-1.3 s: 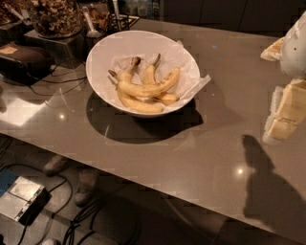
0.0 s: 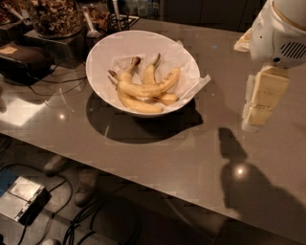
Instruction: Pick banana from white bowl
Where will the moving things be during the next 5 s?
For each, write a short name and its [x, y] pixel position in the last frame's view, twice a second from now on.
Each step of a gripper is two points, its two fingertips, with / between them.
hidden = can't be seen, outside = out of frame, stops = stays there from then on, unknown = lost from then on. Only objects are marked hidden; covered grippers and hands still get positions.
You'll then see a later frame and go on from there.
yellow banana: [148, 88] [148, 88] [148, 88] [148, 88] [148, 88] [148, 88] [148, 88] [148, 88] [148, 88] [148, 88] [150, 82]
robot gripper with beige fingers: [249, 129]/[236, 48] [217, 111]/[204, 36] [189, 96]/[172, 28] [183, 94]/[168, 28] [166, 96]/[156, 38] [160, 96]/[152, 53] [155, 97]/[149, 66] [153, 100]/[149, 75] [154, 100]/[152, 82] [154, 99]/[152, 83] [155, 93]/[153, 78]

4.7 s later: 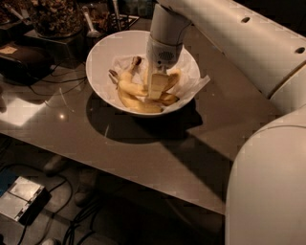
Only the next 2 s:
yellow banana: [148, 88] [151, 79] [153, 70] [163, 70] [176, 78]
robot gripper with beige fingers: [153, 98]/[152, 84] [155, 91]/[154, 75] [157, 83]/[156, 67] [165, 86]/[164, 67] [175, 95]/[176, 74]

